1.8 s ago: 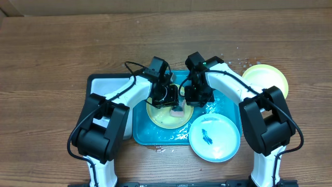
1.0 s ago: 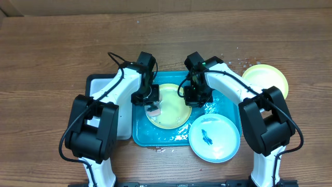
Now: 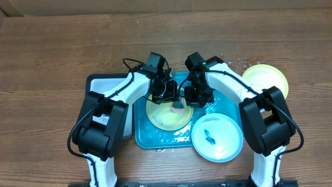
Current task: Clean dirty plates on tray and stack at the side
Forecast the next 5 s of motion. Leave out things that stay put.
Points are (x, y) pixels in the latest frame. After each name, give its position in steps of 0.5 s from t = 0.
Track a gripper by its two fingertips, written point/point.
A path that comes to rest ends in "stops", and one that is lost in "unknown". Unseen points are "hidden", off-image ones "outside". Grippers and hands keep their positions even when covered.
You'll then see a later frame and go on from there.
yellow plate: (170, 108) (170, 108) (170, 108) (170, 90) (189, 110) (161, 108) (176, 92) (192, 76) (193, 69) (192, 66) (189, 67)
pink and green sponge: (178, 104) (167, 104) (149, 100) (115, 107) (99, 106) (99, 106) (101, 106) stops
robot's left gripper: (179, 99)/(179, 99) (166, 99)/(166, 99) (148, 95)/(148, 95) (112, 101)/(112, 101) (97, 100)/(97, 100) (97, 100)/(97, 100) (98, 100)/(98, 100) stops
robot's right gripper: (193, 107)/(193, 107) (193, 107)/(193, 107) (193, 107)/(193, 107) (196, 88)/(196, 88) (213, 111)/(213, 111) (186, 103)/(186, 103) (187, 82)/(187, 82) (216, 69)/(216, 69) (210, 67)/(210, 67) (210, 59)/(211, 59) (200, 63)/(200, 63)

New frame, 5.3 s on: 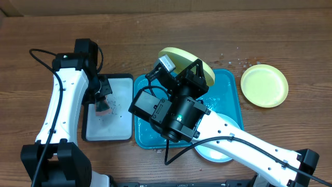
yellow plate: (187, 68) (176, 72) (182, 71) (218, 66) (265, 71) (274, 80) (270, 82) (267, 84) stops
robot's right gripper: (201, 63)/(201, 63) (197, 65)/(197, 65) (199, 72)/(200, 72) (248, 69)/(248, 69) (293, 89)/(293, 89) (280, 91)/(285, 95) (251, 81)/(258, 85) (235, 113)/(244, 115) (232, 146)/(244, 151) (229, 139)/(237, 145) (237, 132)/(250, 138)

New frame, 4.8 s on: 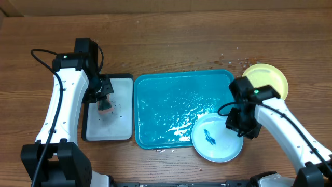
light blue plate: (217, 138) (217, 137) (217, 137) (212, 128) (204, 113) (197, 106) (194, 106) (192, 108) (190, 109) (189, 109) (187, 109)
pink and green sponge: (105, 104) (105, 104) (105, 104) (105, 104) (105, 104) (105, 103) (108, 104) (114, 114) (115, 113) (115, 107) (148, 96)
robot's left gripper: (103, 98)/(103, 98) (103, 98)/(104, 98) (103, 98)/(104, 98) (104, 99)/(104, 99) (104, 99)/(104, 99) (104, 98)/(104, 98) (108, 102)/(108, 102) (112, 110)/(112, 110) (115, 110)/(115, 110) (113, 102)/(113, 102) (148, 91)/(148, 91)
robot's right gripper: (233, 130)/(244, 134) (236, 142)/(246, 147) (235, 147)/(242, 151) (236, 147)/(236, 147) (226, 118)/(226, 118) (219, 114)/(219, 114) (217, 114)/(217, 114) (215, 114)/(215, 114) (214, 114)/(214, 114) (213, 114)/(213, 114) (210, 112)/(210, 112)

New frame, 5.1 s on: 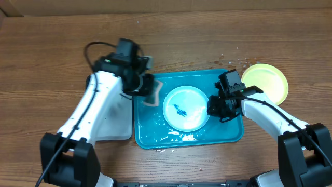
light blue plate: (186, 109) (184, 109) (180, 110) (177, 112) (174, 114) (174, 114) (175, 112) (174, 111) (174, 112) (176, 106) (179, 101)
pink and green sponge: (153, 94) (168, 103) (166, 109) (163, 110) (160, 110) (175, 118) (188, 110) (173, 102) (160, 103) (130, 102) (117, 102)
robot's left gripper: (154, 90)/(154, 90) (169, 102)/(169, 102) (172, 108)/(172, 108) (182, 107)/(182, 107) (158, 102)/(159, 102) (178, 114)/(178, 114) (189, 107)/(190, 107) (170, 98)/(170, 98) (158, 102)/(158, 102) (131, 98)/(131, 98) (105, 93)/(105, 93)
robot's right gripper: (210, 112)/(210, 112) (207, 111)/(207, 111) (201, 113)/(201, 113) (200, 114)/(200, 114) (198, 115)/(198, 115) (197, 116)/(197, 116) (197, 116)/(198, 116) (197, 116)/(197, 116) (197, 116)/(197, 116) (199, 111)/(199, 111) (216, 89)/(216, 89)

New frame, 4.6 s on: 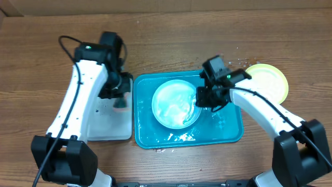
light blue plate: (177, 104) (180, 100) (184, 95) (187, 94) (184, 92) (184, 92) (184, 92) (183, 94) (176, 96) (203, 90) (274, 74)
pink and green sponge: (121, 101) (115, 102) (109, 103) stops
robot's left gripper: (121, 96)/(121, 96) (104, 94)/(104, 94) (107, 98)/(107, 98) stops
robot's right gripper: (201, 103)/(201, 103) (220, 83)/(220, 83) (208, 85)/(208, 85) (198, 83)/(198, 83) (193, 83)/(193, 83) (193, 83)/(193, 83) (193, 82)/(193, 82) (193, 82)/(193, 82) (182, 93)/(182, 93) (218, 81)/(218, 81) (293, 93)/(293, 93)

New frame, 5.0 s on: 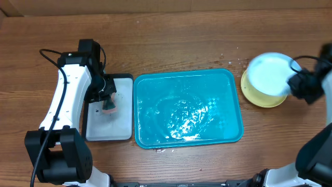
light blue plate: (274, 74) (271, 78) (268, 82) (265, 86) stops
pink and green sponge: (109, 103) (109, 109) (109, 114) (108, 120) (112, 116) (111, 112) stops
robot's left gripper: (108, 98)/(108, 98) (108, 98)/(108, 98) (108, 98)/(108, 98) (106, 115)/(106, 115) (97, 115)/(120, 106) (92, 88)/(118, 79) (58, 82)/(95, 71) (52, 95)/(89, 83) (60, 91)/(96, 81) stops
robot's right gripper: (293, 93)/(293, 93) (292, 102)/(294, 104) (272, 90)/(283, 102) (239, 71)/(258, 81) (221, 71)/(246, 77) (229, 70)/(257, 72) (236, 69)/(266, 71) (239, 68)/(270, 70) stops

